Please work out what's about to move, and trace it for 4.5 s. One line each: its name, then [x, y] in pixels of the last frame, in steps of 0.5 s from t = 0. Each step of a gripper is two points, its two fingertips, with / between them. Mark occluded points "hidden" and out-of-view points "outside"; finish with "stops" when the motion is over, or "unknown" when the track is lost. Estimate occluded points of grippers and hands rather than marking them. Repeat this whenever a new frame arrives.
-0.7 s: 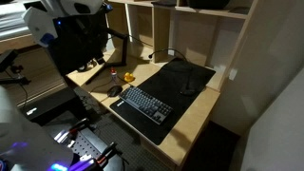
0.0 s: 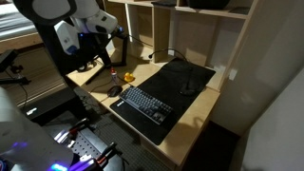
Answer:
black robot gripper: [109, 67]/[104, 63] [112, 70]/[108, 64] [115, 73]/[111, 65] [117, 75]/[114, 67] [119, 76]/[118, 67] [121, 77]/[121, 68] [120, 78]/[121, 70] [120, 80]/[122, 71] [123, 82]/[125, 73] [126, 83]/[128, 75]

